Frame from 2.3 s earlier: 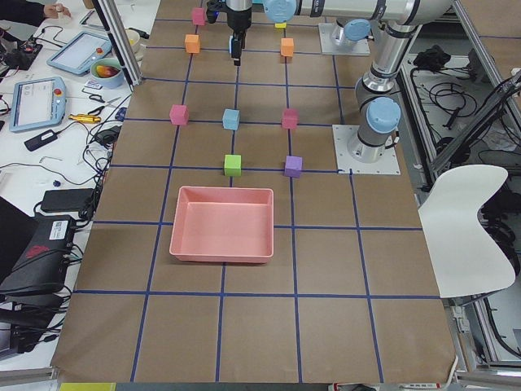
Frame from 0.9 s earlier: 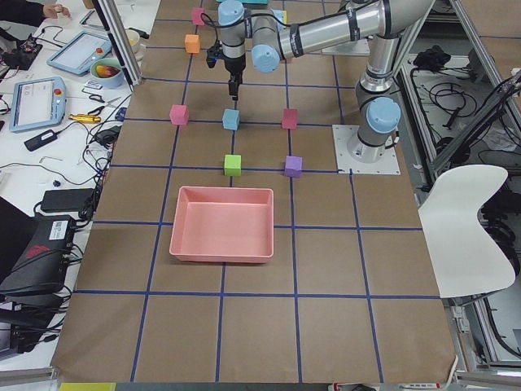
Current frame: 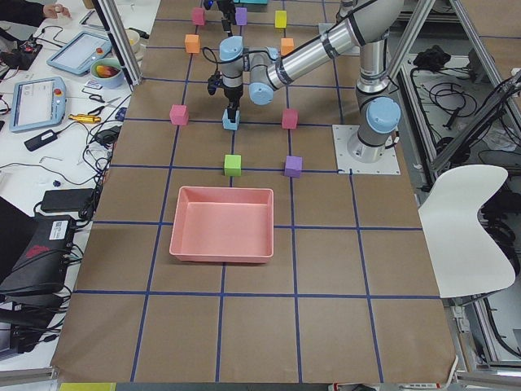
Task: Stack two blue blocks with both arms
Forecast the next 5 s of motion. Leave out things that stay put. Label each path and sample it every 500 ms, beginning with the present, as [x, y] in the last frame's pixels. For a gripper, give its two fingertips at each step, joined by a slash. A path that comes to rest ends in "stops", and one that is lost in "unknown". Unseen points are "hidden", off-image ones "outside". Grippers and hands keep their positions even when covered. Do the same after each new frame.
light blue block: [231, 120] [231, 120] [231, 120] [229, 119] [225, 114] [220, 109] [211, 104] [202, 99] [197, 94] [199, 85] [201, 75]
light blue block: hidden hidden hidden [232, 42] hidden hidden hidden hidden [205, 78] stops
right gripper: [233, 123]/[232, 112] [232, 124]/[231, 114] [231, 125]/[231, 116] [229, 123]/[229, 114] [224, 119]/[225, 110] [220, 114]/[220, 105] [210, 109]/[211, 100] [202, 104]/[202, 95] [197, 99]/[197, 90] [199, 89]/[199, 81] [202, 80]/[201, 71]
left gripper: [230, 37]/[228, 29] [229, 40]/[228, 33] [228, 44]/[227, 36] [223, 50]/[223, 42] [212, 60]/[211, 53] [201, 70]/[201, 62] [203, 76]/[203, 69] [205, 76]/[204, 68] [205, 64]/[204, 56] [214, 50]/[214, 43] [224, 37]/[224, 30]

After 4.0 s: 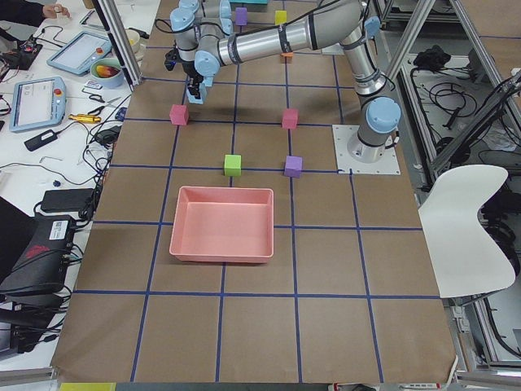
light blue block: [196, 94] [199, 84] [201, 74] [204, 66] stops
right gripper: [196, 99]/[196, 90] [199, 89]/[199, 80] [202, 79]/[201, 70] [205, 70]/[204, 62] [206, 70]/[204, 61] [206, 69]/[204, 61] [204, 70]/[203, 61] [204, 71]/[203, 62] stops
left gripper: [205, 63]/[204, 55] [215, 49]/[214, 42] [225, 36]/[225, 29] [234, 24]/[234, 18] outside outside outside outside outside outside outside

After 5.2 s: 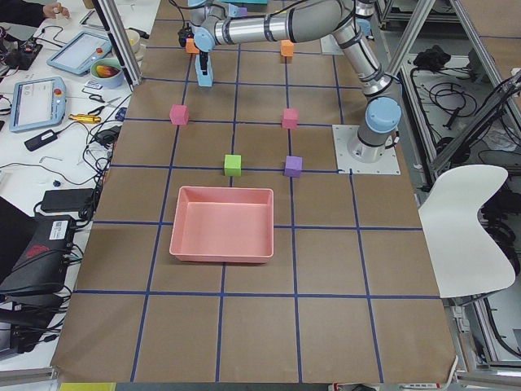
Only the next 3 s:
right gripper: [204, 75]/[204, 64] [205, 74]/[204, 63] [206, 73]/[204, 62] [209, 69]/[207, 59] [213, 65]/[211, 55] [218, 61]/[217, 52] [238, 63]/[238, 54]

